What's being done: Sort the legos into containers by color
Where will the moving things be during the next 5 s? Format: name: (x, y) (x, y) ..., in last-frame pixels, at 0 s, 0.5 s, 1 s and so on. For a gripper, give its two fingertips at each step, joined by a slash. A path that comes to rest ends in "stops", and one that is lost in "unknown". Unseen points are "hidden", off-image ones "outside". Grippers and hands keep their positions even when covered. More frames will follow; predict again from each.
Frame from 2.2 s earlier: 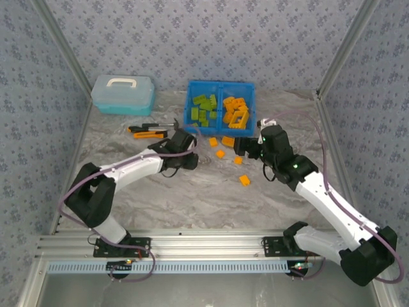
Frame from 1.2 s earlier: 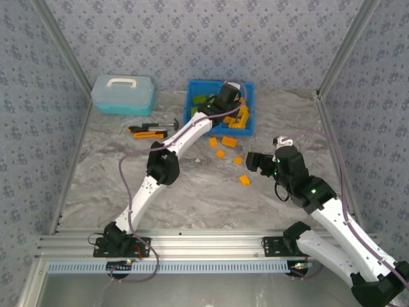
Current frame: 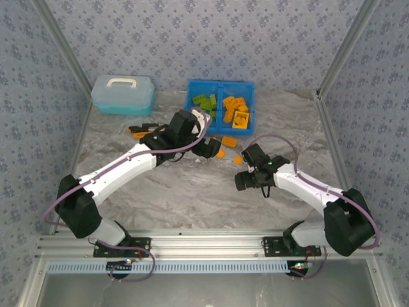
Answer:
small orange lego brick: hidden (242, 183) hidden hidden hidden hidden (226, 115) stops
robot's left gripper: (196, 135)/(217, 144) (185, 144)/(206, 153) (174, 143)/(196, 151) (170, 144)/(192, 152) (163, 151)/(185, 157) (167, 157)/(189, 161) (187, 145)/(207, 144) (201, 140)/(214, 137) (205, 139)/(216, 137) (207, 141)/(215, 140) (206, 145)/(215, 144)
robot's right gripper: (241, 184)/(260, 180) (234, 182)/(243, 179) (238, 159)/(245, 158) (241, 103)/(248, 104) (230, 98)/(236, 99) (228, 101)/(238, 103) (234, 109)/(250, 110) (259, 145)/(284, 147) (261, 149)/(287, 151) stops

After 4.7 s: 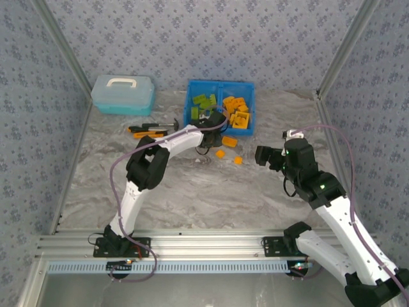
robot's left gripper: (206, 143)/(215, 141) (207, 146)/(212, 146) (217, 139)/(220, 139) (238, 104)/(241, 105) (228, 105)/(239, 108) (208, 99)/(225, 104) (178, 152)/(199, 161) (176, 154)/(197, 163) (180, 155)/(200, 163) stops
robot's right gripper: (261, 149)/(286, 152) (261, 149)/(286, 153) (261, 148)/(286, 153) (264, 151)/(289, 155) (263, 153)/(287, 157) (244, 156)/(267, 159) (234, 161)/(251, 163) (238, 161)/(246, 162) (239, 152)/(246, 153) (236, 102)/(243, 104) (228, 104)/(239, 107)

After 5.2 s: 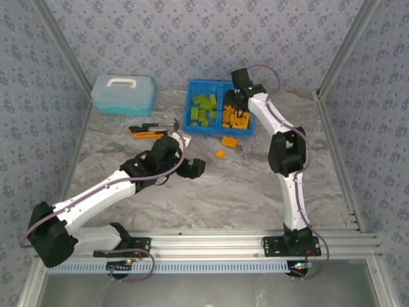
small orange lego brick: (220, 153) (220, 153) hidden hidden hidden hidden hidden (233, 117) stops
robot's left gripper: (182, 156)/(202, 163) (202, 150)/(221, 159) (213, 149)/(228, 159) (220, 154)/(226, 158) (226, 145)/(231, 148) (234, 96)/(240, 98) (231, 105)/(241, 109) (218, 95)/(234, 103) (174, 152)/(196, 161) (165, 159)/(188, 166) (163, 160)/(185, 166)
robot's right gripper: (228, 101)/(240, 104) (230, 121)/(253, 120) (252, 150)/(276, 151) (255, 153)/(278, 156) (256, 153)/(279, 157) (255, 156)/(278, 160) (253, 157)/(276, 161) (244, 156)/(269, 154) (226, 139)/(248, 143) (220, 140)/(239, 147) (222, 140)/(235, 145)

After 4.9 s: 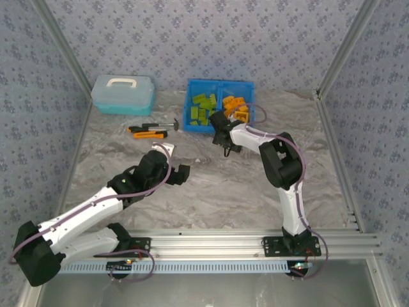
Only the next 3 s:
robot's left gripper: (163, 160)/(185, 166) (163, 160)/(185, 166) (167, 156)/(188, 164) (164, 157)/(185, 165) (151, 152)/(175, 157) (110, 157)/(135, 154) (111, 154)/(133, 150)
robot's right gripper: (221, 140)/(236, 145) (227, 145)/(239, 149) (233, 106)/(246, 110) (229, 99)/(246, 103) (240, 103)/(262, 108) (280, 158)/(303, 162) (277, 147)/(299, 150)

